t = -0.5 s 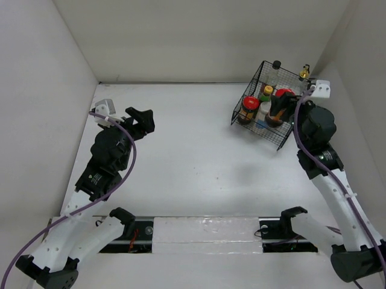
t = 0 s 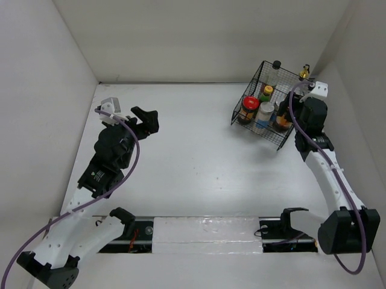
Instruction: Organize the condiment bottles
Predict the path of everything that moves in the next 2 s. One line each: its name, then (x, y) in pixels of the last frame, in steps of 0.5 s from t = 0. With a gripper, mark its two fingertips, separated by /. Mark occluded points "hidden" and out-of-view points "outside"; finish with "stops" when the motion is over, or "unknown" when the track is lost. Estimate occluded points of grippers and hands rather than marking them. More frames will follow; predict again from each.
red-lidded dark sauce jar: (286, 116) (281, 117) (277, 124) stops
robot's left gripper: (136, 117)/(156, 111) (140, 118)/(163, 112) (144, 118)/(167, 113) stops
robot's right gripper: (282, 102)/(298, 107) (278, 105)/(294, 109) (275, 113)/(290, 117) (275, 108)/(294, 115) (269, 94)/(291, 99)

